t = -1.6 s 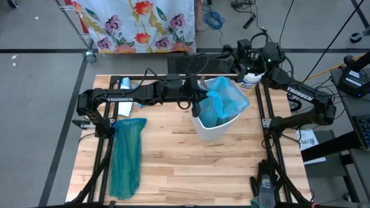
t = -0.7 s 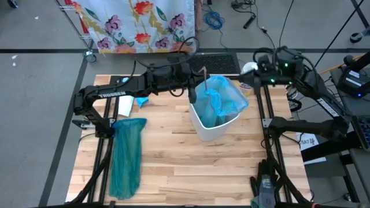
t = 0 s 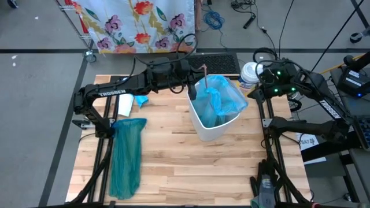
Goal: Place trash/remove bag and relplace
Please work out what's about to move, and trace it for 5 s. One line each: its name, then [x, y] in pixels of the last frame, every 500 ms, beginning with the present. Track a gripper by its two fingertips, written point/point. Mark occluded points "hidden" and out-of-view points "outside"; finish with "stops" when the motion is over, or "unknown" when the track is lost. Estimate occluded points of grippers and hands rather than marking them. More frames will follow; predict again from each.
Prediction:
blue drawstring trash bag: [219, 100] [218, 100] [218, 100] [218, 100] [216, 101] [213, 102] [213, 103] [213, 103] [213, 105] stops
robot's left gripper: [208, 73]/[208, 73] [208, 73]/[208, 73] [208, 75]/[208, 75] [208, 77]/[208, 77] [208, 76]/[208, 76] [207, 75]/[207, 75] [207, 75]/[207, 75] [208, 76]/[208, 76] [206, 80]/[206, 80] [202, 79]/[202, 79] [201, 82]/[201, 82]
robot's right gripper: [247, 96]/[247, 96] [231, 86]/[231, 86] [245, 89]/[245, 89] [247, 95]/[247, 95] [232, 89]/[232, 89] [221, 89]/[221, 89] [219, 81]/[219, 81] [228, 88]/[228, 88] [229, 91]/[229, 91] [217, 120]/[217, 120] [221, 101]/[221, 101]

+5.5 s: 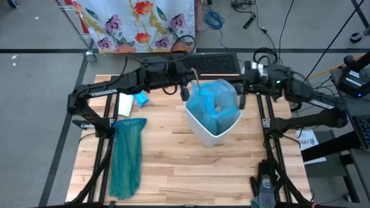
blue drawstring trash bag: [213, 104] [214, 108] [215, 110] [214, 110] [214, 112] [214, 112] [214, 112] [213, 112] [215, 108] stops
robot's left gripper: [201, 74]/[201, 74] [206, 77]/[206, 78] [205, 81]/[205, 81] [202, 80]/[202, 80] [203, 89]/[203, 89] [202, 93]/[202, 93] stops
robot's right gripper: [220, 83]/[220, 83] [234, 85]/[234, 85] [236, 93]/[236, 90] [228, 106]/[228, 101] [218, 87]/[218, 87] [228, 92]/[228, 91] [230, 101]/[231, 97] [222, 102]/[222, 101] [222, 87]/[222, 87] [221, 83]/[221, 83] [228, 74]/[229, 69]

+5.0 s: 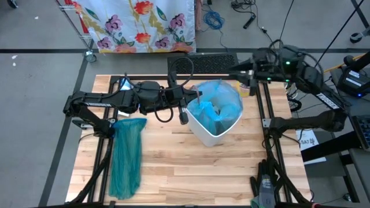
blue drawstring trash bag: [216, 106] [216, 107] [213, 104] [211, 101] [210, 98] [210, 98] [210, 98] [210, 98] [209, 97] [208, 98] [210, 100]
robot's left gripper: [202, 93]/[202, 93] [202, 94]/[202, 94] [202, 94]/[202, 94] [202, 94]/[202, 94] [203, 92]/[203, 92] [203, 94]/[203, 94] [203, 94]/[203, 94] [202, 93]/[202, 93] [202, 93]/[202, 93] [204, 92]/[204, 92] [214, 99]/[214, 99]
robot's right gripper: [228, 74]/[229, 69] [244, 95]/[244, 91] [236, 103]/[236, 99] [223, 79]/[223, 78] [218, 79]/[218, 78] [235, 76]/[236, 70] [244, 96]/[244, 96] [228, 102]/[228, 102] [220, 101]/[220, 101] [220, 101]/[220, 101] [218, 98]/[217, 98]

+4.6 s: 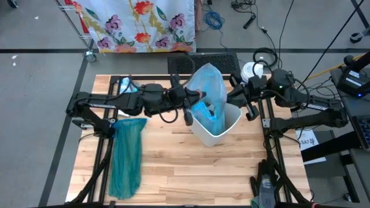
blue drawstring trash bag: [208, 98] [210, 101] [212, 103] [214, 103] [214, 102] [215, 102] [216, 104] [216, 105] [214, 106] stops
robot's left gripper: [206, 93]/[206, 93] [214, 99]/[214, 99] [218, 101]/[218, 101] [219, 100]/[219, 100] [219, 97]/[219, 97] [221, 98]/[221, 98] [229, 95]/[229, 95] [230, 87]/[230, 87] [230, 77]/[230, 77] [219, 62]/[219, 62] [216, 64]/[216, 64]
robot's right gripper: [221, 99]/[221, 99] [217, 99]/[217, 99] [216, 98]/[216, 98] [221, 91]/[221, 91] [221, 93]/[221, 93] [222, 93]/[222, 93] [223, 94]/[223, 94] [224, 99]/[224, 99] [219, 105]/[219, 105] [218, 111]/[218, 111] [233, 94]/[233, 94]

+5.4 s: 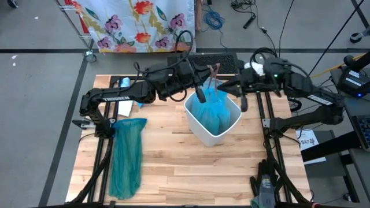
robot's left gripper: [217, 67]/[217, 67] [217, 73]/[217, 73] [211, 68]/[211, 68] [210, 79]/[210, 79] [212, 82]/[212, 82] [219, 86]/[219, 86] [220, 80]/[220, 80] [220, 80]/[220, 80] [221, 82]/[221, 82] [224, 77]/[224, 77] [224, 69]/[224, 69]
robot's right gripper: [218, 88]/[218, 88] [214, 86]/[214, 86] [221, 86]/[221, 86] [213, 84]/[213, 84] [215, 78]/[215, 78] [221, 79]/[221, 79] [222, 77]/[222, 77] [218, 77]/[218, 77] [214, 79]/[214, 79] [216, 81]/[216, 81] [218, 82]/[218, 82]

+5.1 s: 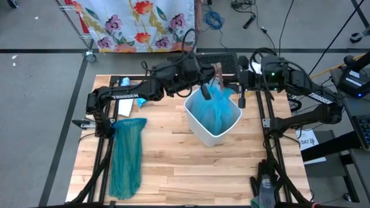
blue drawstring trash bag: [213, 106] [213, 106] [212, 107] [208, 106] [204, 105] [203, 104] [204, 104] [204, 104] [203, 103] [205, 102] [206, 101]
robot's left gripper: [223, 67]/[223, 67] [223, 66]/[223, 66] [224, 70]/[224, 70] [215, 62]/[215, 62] [201, 55]/[201, 55] [196, 55]/[196, 55] [197, 59]/[197, 59] [197, 57]/[197, 57] [197, 57]/[197, 57] [193, 58]/[193, 58] [188, 66]/[188, 66]
robot's right gripper: [219, 83]/[219, 83] [229, 77]/[229, 77] [209, 81]/[209, 81] [200, 89]/[200, 89] [195, 93]/[195, 93] [225, 69]/[225, 69] [238, 86]/[241, 82] [216, 102]/[218, 90] [187, 101]/[187, 88] [183, 100]/[183, 99] [199, 83]/[199, 83]

